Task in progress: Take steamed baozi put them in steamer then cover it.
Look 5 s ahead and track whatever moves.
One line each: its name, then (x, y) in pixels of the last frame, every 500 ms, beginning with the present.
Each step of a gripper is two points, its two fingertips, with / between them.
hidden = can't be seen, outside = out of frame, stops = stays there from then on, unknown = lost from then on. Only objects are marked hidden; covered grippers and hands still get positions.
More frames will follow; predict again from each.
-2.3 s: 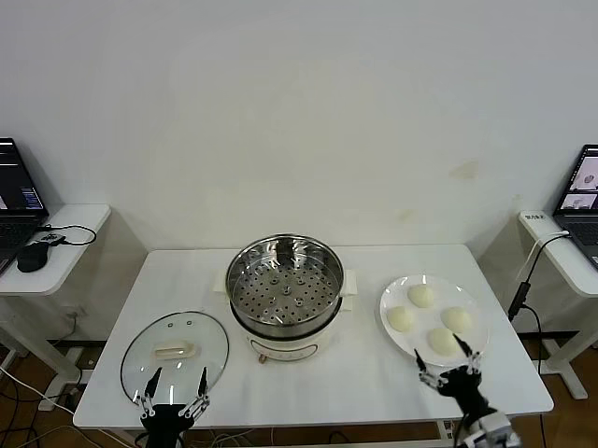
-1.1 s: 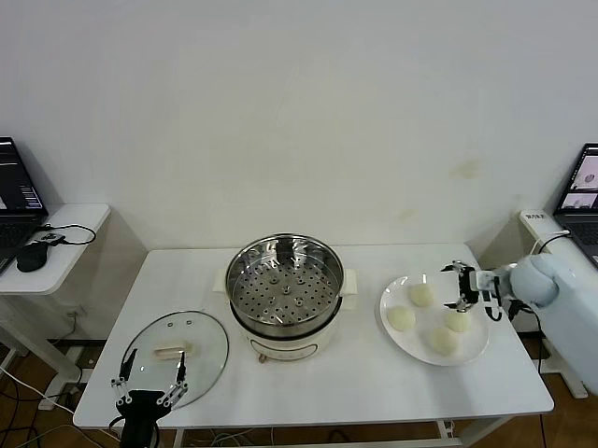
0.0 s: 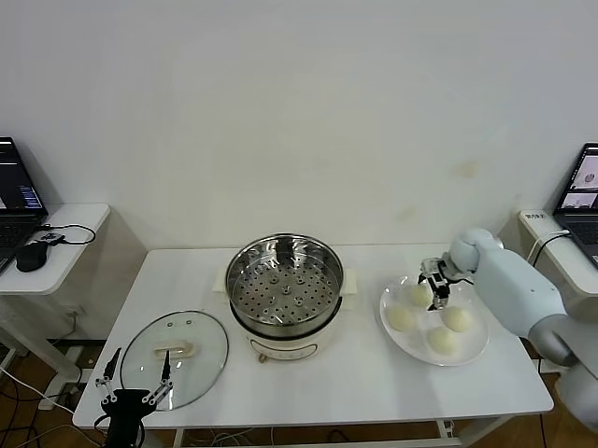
white baozi: (421, 295) (421, 293) (424, 279) (372, 244) (319, 232) (285, 252) (283, 260) stops
robot's left gripper: (119, 350)/(167, 353) (118, 350)/(166, 352) (118, 347)/(166, 349) (118, 342)/(166, 344) (111, 342)/(159, 343) (107, 342)/(156, 341) (107, 341)/(156, 340) (104, 342)/(154, 341) (106, 338)/(156, 338) (108, 340)/(157, 341) (100, 348)/(150, 348)
robot's right gripper: (420, 284)/(428, 308) (423, 283)/(429, 302) (416, 254)/(423, 274) (358, 213)/(367, 234) (289, 231)/(304, 249) (274, 252)/(293, 264) (273, 252)/(298, 263) (285, 228)/(311, 250) (360, 232)/(375, 265) (412, 272)/(422, 304) (402, 292)/(411, 323)

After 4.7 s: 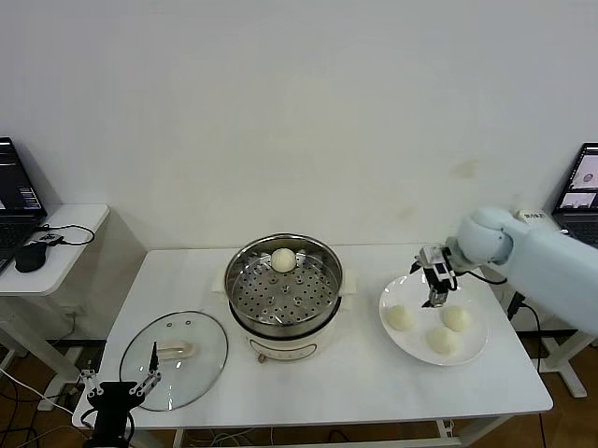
white baozi: (401, 318) (401, 318) (401, 318) (400, 312) (395, 282) (350, 245) (304, 262) (258, 278) stops
robot's left gripper: (104, 343)/(154, 344) (101, 348)/(150, 348) (104, 347)/(152, 347) (104, 347)/(153, 347) (105, 341)/(154, 341) (103, 333)/(153, 334) (100, 335)/(150, 335) (103, 336)/(152, 336) (108, 336)/(156, 336) (114, 337)/(162, 338) (119, 345)/(167, 347)
robot's right gripper: (411, 283)/(421, 315) (399, 297)/(408, 327) (399, 306)/(407, 332) (401, 301)/(408, 323) (391, 252)/(398, 276) (317, 229)/(322, 254) (270, 254)/(272, 279) (259, 269)/(260, 293) (268, 250)/(272, 281) (339, 240)/(352, 273) (415, 277)/(428, 311)

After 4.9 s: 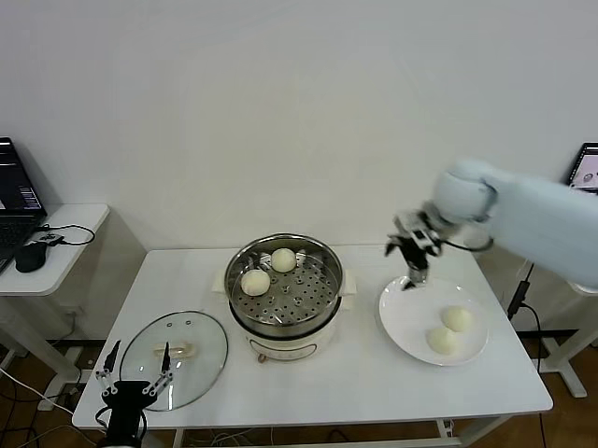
white baozi: (443, 341) (443, 341) (442, 340) (442, 339) (441, 334) (432, 302) (375, 249) (298, 265) (275, 295) (278, 302) (278, 305)
robot's left gripper: (119, 343)/(166, 345) (120, 350)/(168, 352) (118, 351)/(165, 353) (116, 352)/(164, 353) (115, 352)/(163, 353) (117, 347)/(164, 348) (108, 346)/(157, 346) (97, 347)/(147, 346) (94, 347)/(144, 346) (95, 348)/(145, 346) (95, 343)/(145, 341)
robot's right gripper: (405, 269)/(419, 303) (440, 306)/(451, 339) (446, 322)/(456, 355) (441, 328)/(448, 354) (440, 327)/(446, 349) (431, 278)/(436, 300) (351, 232)/(359, 254) (282, 266)/(297, 285) (267, 293)/(288, 308) (266, 290)/(295, 308) (293, 250)/(319, 277)

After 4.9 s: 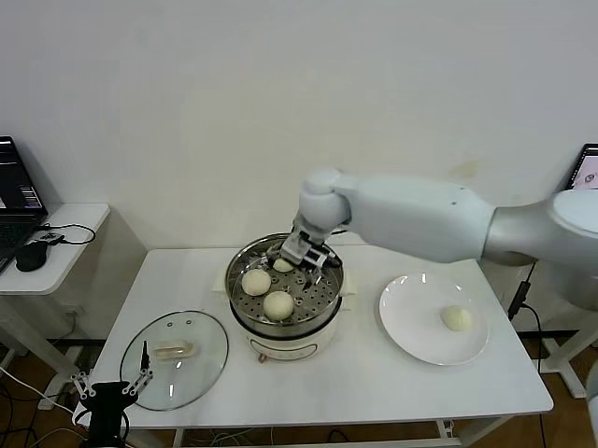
white baozi: (457, 318) (457, 318) (457, 318) (457, 318) (456, 318) (455, 317) (456, 309) (432, 278) (358, 246) (314, 263) (308, 276)
robot's left gripper: (94, 345)/(144, 343) (102, 338)/(152, 338) (108, 341)/(157, 342) (102, 347)/(151, 347) (102, 346)/(151, 346) (102, 347)/(151, 347) (102, 346)/(151, 346) (105, 340)/(154, 341) (102, 340)/(152, 340) (97, 341)/(147, 340) (97, 341)/(147, 340)
robot's right gripper: (282, 260)/(310, 283) (369, 243)/(384, 275) (444, 275)/(452, 308) (461, 293)/(466, 324) (456, 302)/(461, 331) (454, 306)/(457, 330) (457, 303)/(460, 324) (430, 258)/(433, 281) (346, 232)/(348, 256) (310, 257)/(310, 280) (310, 263)/(309, 293)

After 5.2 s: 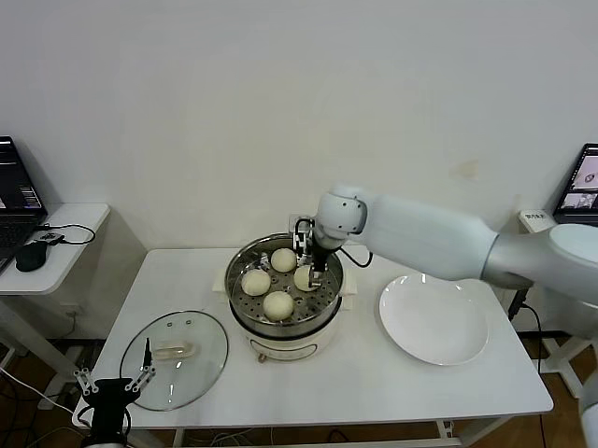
glass lid with cream handle: (175, 360) (175, 360) (175, 360) (175, 360) (175, 360) (175, 360) (175, 360) (175, 360) (175, 360) (173, 360) (165, 352)
robot's left gripper: (96, 341)/(147, 340) (99, 343)/(148, 341) (106, 349)/(155, 346) (113, 353)/(159, 354) (118, 346)/(151, 362) (148, 344)/(164, 365) (153, 337)/(163, 360) (156, 326)/(165, 348) (160, 316)/(169, 338) (164, 321)/(169, 334) (160, 323)/(161, 325)
robot's right gripper: (313, 253)/(313, 285) (315, 223)/(306, 256) (338, 212)/(312, 239) (415, 262)/(379, 273) (461, 318)/(422, 322) (470, 339)/(429, 342) (472, 347)/(432, 350) (471, 352)/(430, 355) (467, 355)/(427, 359) (465, 357)/(425, 360) (460, 356)/(421, 361)

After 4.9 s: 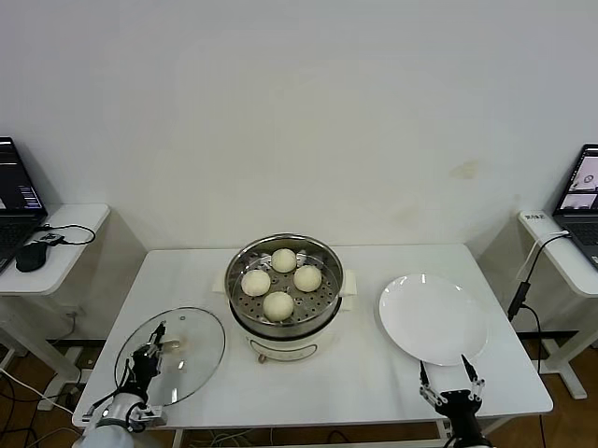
glass lid with cream handle: (170, 357) (146, 334) (152, 296) (203, 277) (249, 269) (277, 273) (283, 277) stops
robot's left gripper: (163, 325)/(164, 327) (138, 303)/(139, 305) (140, 259)/(142, 261) (191, 240)/(192, 243) (239, 230)/(240, 232) (274, 234)/(275, 237) (278, 239)/(278, 241) (280, 242)/(281, 245) (280, 238)/(282, 249) (265, 241)/(273, 268) (223, 279)/(255, 303)
robot's right gripper: (461, 356)/(422, 361) (453, 355)/(414, 362) (444, 356)/(406, 364) (434, 357)/(397, 365) (428, 360)/(391, 368) (428, 364)/(391, 373) (426, 367)/(390, 376) (424, 370)/(388, 379) (420, 371)/(384, 381) (419, 372)/(383, 382) (417, 367)/(381, 377)

